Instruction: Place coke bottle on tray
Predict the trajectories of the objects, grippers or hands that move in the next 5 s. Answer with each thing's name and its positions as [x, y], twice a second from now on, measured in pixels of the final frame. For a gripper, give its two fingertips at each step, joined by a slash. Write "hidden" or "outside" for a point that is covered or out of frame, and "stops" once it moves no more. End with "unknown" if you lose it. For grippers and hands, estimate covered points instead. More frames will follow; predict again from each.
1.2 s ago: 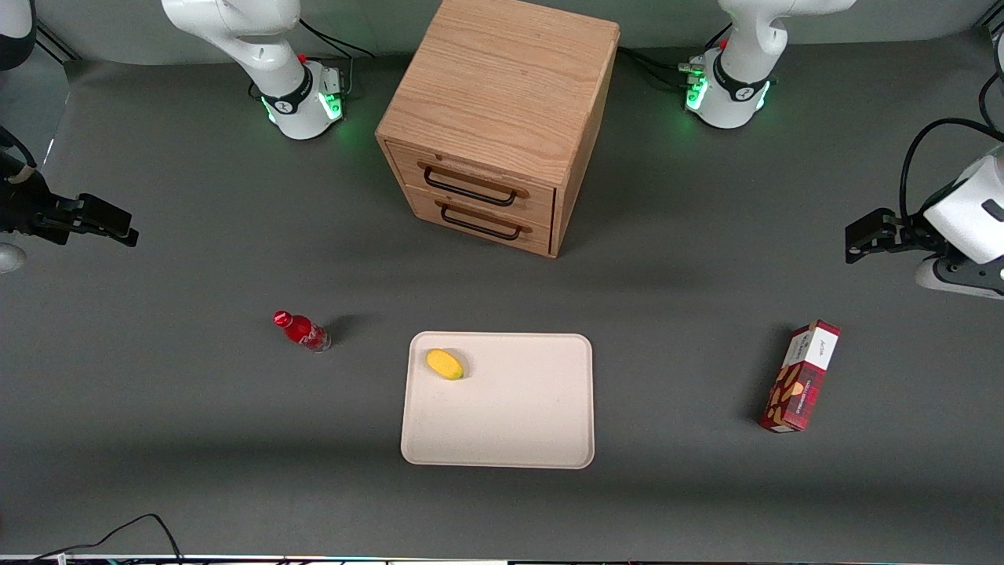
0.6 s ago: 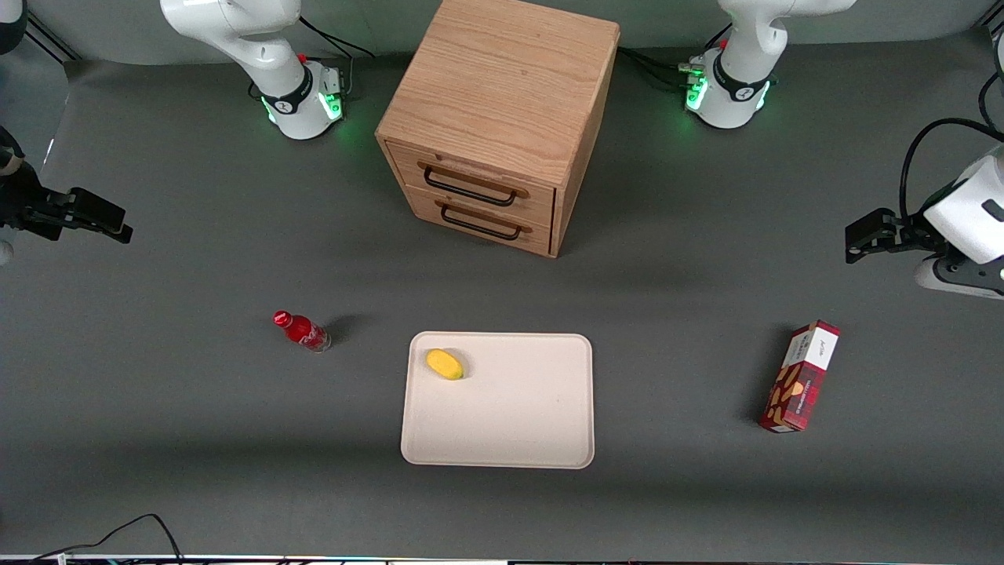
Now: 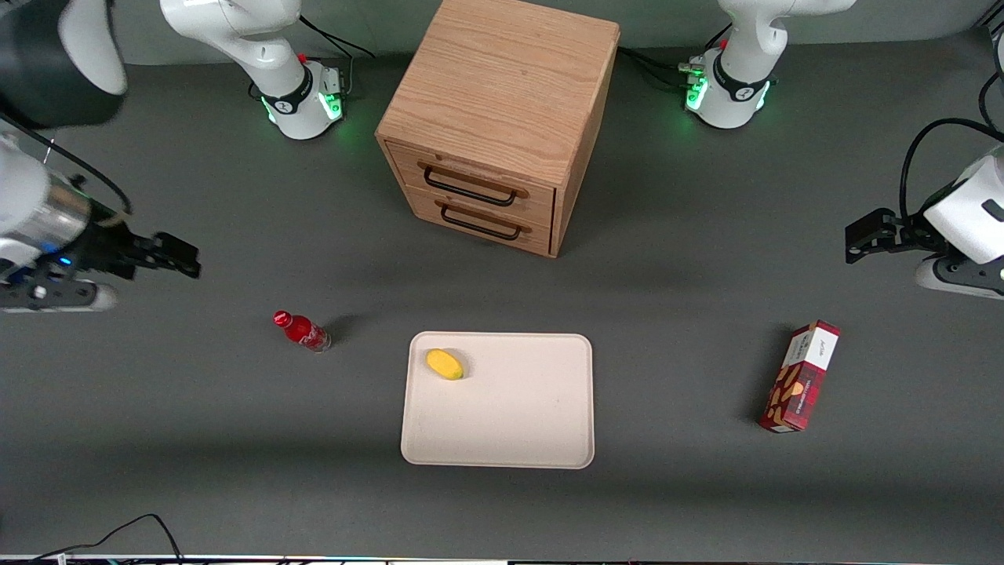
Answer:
red coke bottle: [303, 331] [303, 331] [303, 331] [303, 331] [303, 331] [274, 322] [212, 276] [273, 326] [367, 395] [406, 411] [429, 422]
gripper: [135, 273]/[195, 272] [223, 327]/[271, 325] [264, 330]/[307, 327] [265, 320]/[306, 316] [279, 319]/[295, 318] [249, 310]/[266, 308] [173, 260]/[194, 259] [242, 314]/[261, 314] [338, 380]/[357, 378] [393, 408]/[410, 405] [404, 404]/[420, 400]

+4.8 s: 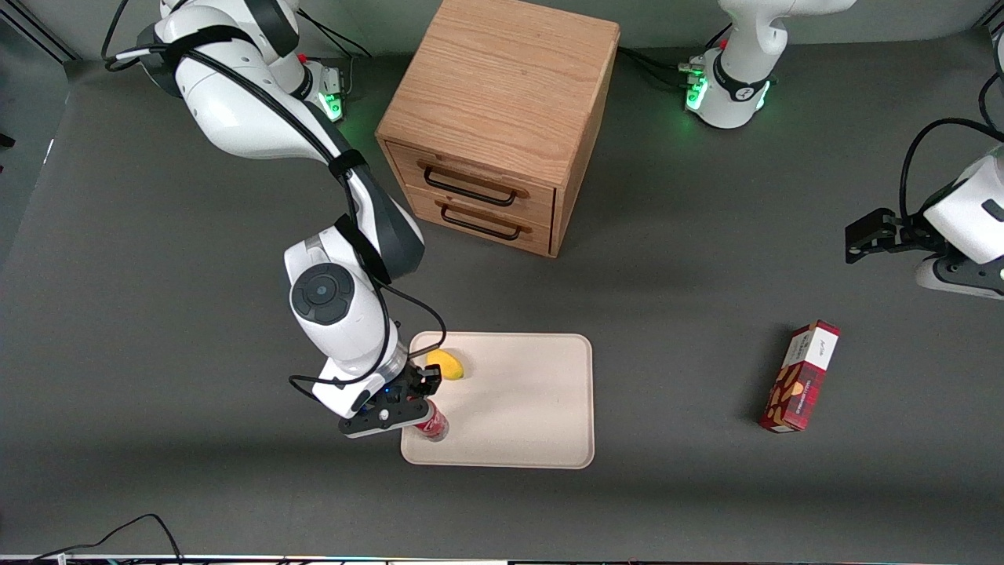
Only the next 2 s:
gripper: [405, 403]/[422, 400] [408, 407]/[424, 404] [399, 410]/[431, 402] [380, 412]/[431, 402] [261, 337]/[319, 332]

